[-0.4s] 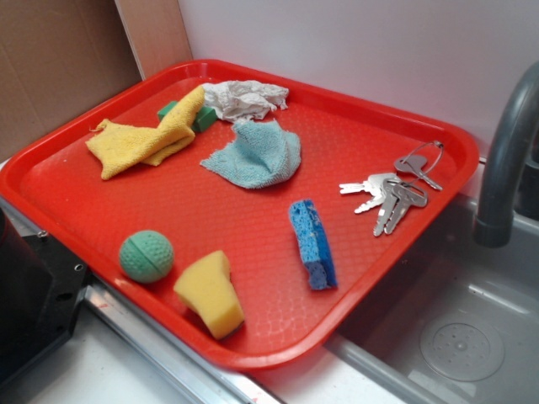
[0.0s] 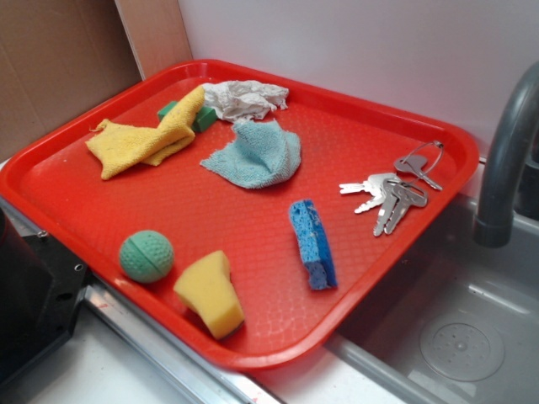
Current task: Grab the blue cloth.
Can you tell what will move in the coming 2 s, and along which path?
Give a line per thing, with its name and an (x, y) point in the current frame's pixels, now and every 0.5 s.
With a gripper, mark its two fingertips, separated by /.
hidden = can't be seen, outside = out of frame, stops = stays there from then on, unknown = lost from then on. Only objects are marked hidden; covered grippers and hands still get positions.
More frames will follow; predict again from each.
robot's right gripper: outside (139, 84)/(194, 91) (223, 139)/(288, 136) (272, 153)/(330, 153) (256, 131)/(280, 132)

